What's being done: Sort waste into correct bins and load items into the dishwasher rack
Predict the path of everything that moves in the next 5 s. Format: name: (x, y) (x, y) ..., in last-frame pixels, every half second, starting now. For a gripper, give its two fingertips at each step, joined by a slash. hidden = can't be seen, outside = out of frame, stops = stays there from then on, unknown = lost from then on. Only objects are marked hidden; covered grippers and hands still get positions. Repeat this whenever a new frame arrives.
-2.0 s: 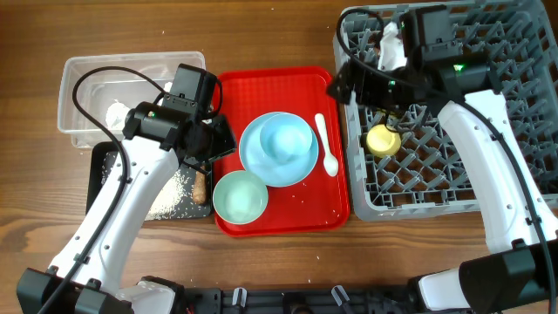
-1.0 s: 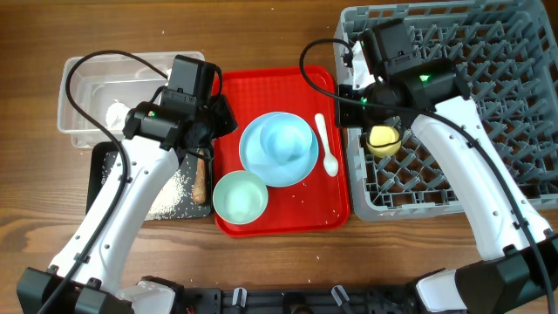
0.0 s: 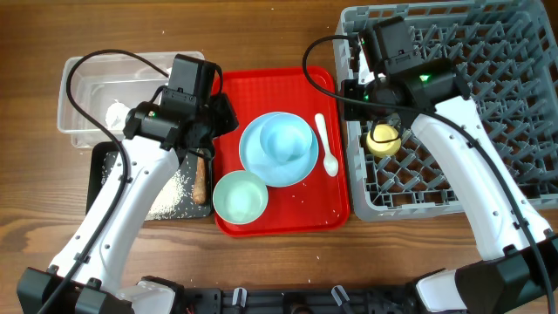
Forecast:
light blue bowl: (286, 138) (286, 138) (286, 138) (286, 138) hidden hidden hidden hidden hidden hidden (402, 81)
robot's left gripper: (216, 120)/(230, 115) (218, 128)/(232, 123) (222, 132)/(237, 126) (163, 124)/(173, 110) (152, 138)/(170, 106) stops
robot's right gripper: (349, 105)/(350, 105) (340, 112)/(342, 112) (325, 123)/(332, 122) (270, 138)/(286, 133) (256, 144)/(272, 136) (257, 151)/(269, 145) (265, 147)/(265, 147) (282, 102)/(282, 102) (392, 49)/(392, 49) (407, 63)/(407, 63) (428, 71)/(430, 76)

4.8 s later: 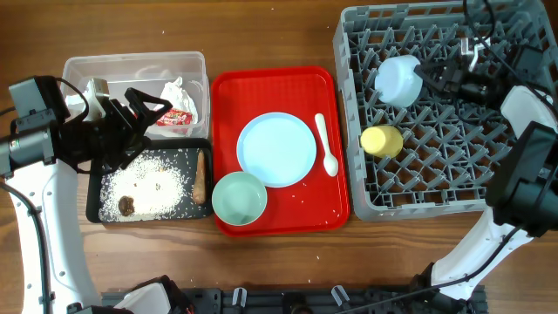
pale green bowl: (240, 197) (240, 197) (240, 197) (240, 197) (240, 197) (240, 197) (241, 194) (245, 179) (357, 133) (407, 129) (421, 139)
robot's right gripper: (415, 70)/(416, 73) (452, 59)/(458, 67) (409, 70)/(410, 70) (403, 80)/(408, 81) (270, 166)/(278, 159) (218, 220)/(230, 204) (226, 220)/(230, 215) (234, 197)/(234, 197) (357, 133)/(357, 133) (403, 129)/(403, 129) (425, 128)/(425, 129)

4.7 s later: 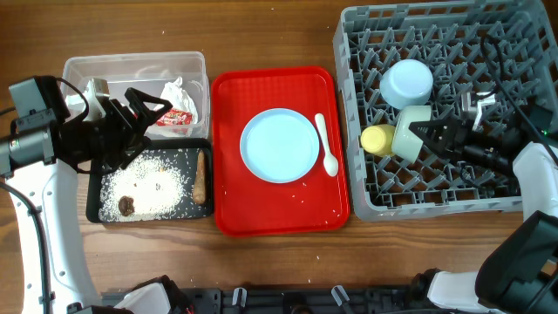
light blue bowl: (406, 85) (406, 90) (406, 95) (405, 99) (405, 99) (405, 99) (405, 99) (407, 98) (407, 91) stops
pale green bowl: (412, 133) (427, 143) (443, 153) (456, 162) (458, 168) (459, 174) (464, 177) hidden (454, 174) stops
yellow cup: (382, 140) (387, 148) (392, 155) (396, 160) (396, 160) (396, 160) (396, 160) (396, 160) (389, 153) (385, 150) (384, 149)
robot's right gripper: (410, 127)/(410, 127) (433, 129)/(433, 132) (443, 137)/(446, 147) (465, 149)/(477, 166) (475, 143)/(485, 156) (463, 160)/(468, 166) (428, 113)/(439, 118) (355, 126)/(370, 123) (354, 114)/(356, 113) (350, 108)/(354, 108) (315, 90)/(329, 88)

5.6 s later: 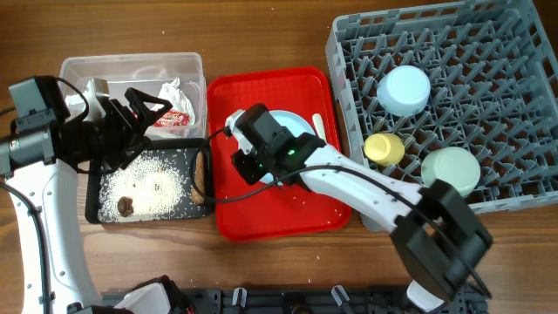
light blue plate: (278, 147) (278, 147) (278, 147) (278, 147) (278, 147) (273, 145) (263, 140) (262, 144) (261, 148) (262, 148) (276, 144)
robot's right gripper: (234, 163)/(246, 154) (242, 173)/(250, 167) (244, 175)/(252, 168) (244, 175)/(253, 168) (244, 175)/(254, 167) (248, 168)/(248, 168) (253, 123)/(253, 123) (270, 128)/(284, 120) (227, 183)/(245, 166) (234, 177)/(244, 166) (250, 172)/(253, 169)

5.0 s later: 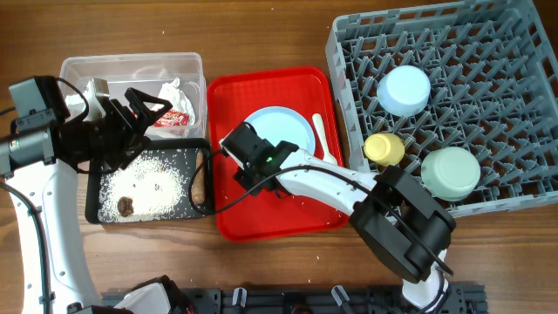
light blue plate: (276, 144) (289, 142) (284, 132) (369, 57) (364, 68) (359, 96) (358, 97) (357, 97) (357, 97) (359, 91) (359, 90)
robot's right gripper: (250, 172)/(253, 169) (259, 167)/(260, 166) (256, 152)/(257, 152) (355, 72)/(355, 71) (366, 65)/(366, 65) (363, 64)/(371, 64) (388, 101)/(398, 101) (382, 183)/(387, 184) (367, 193)/(372, 194) (364, 184)/(367, 185) (366, 172)/(381, 176)

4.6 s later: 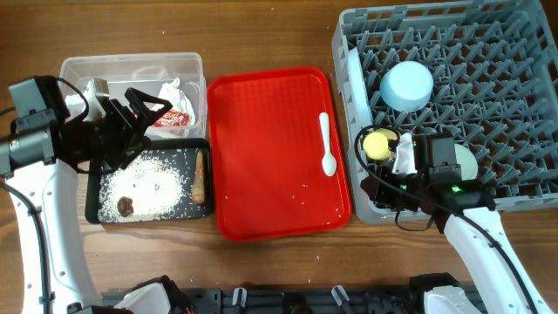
white plastic spoon: (327, 146) (327, 146) (327, 146) hidden hidden hidden (329, 149) (331, 154) (328, 157) (320, 160) (311, 161)
robot's right gripper: (363, 183)/(367, 185) (371, 152)/(387, 156) (318, 158)/(344, 155) (283, 157)/(305, 152) (292, 150)/(312, 145) (318, 148)/(329, 148) (318, 159)/(327, 159) (321, 162)/(331, 161) (322, 165)/(333, 164) (309, 169)/(319, 169) (309, 168)/(310, 168)

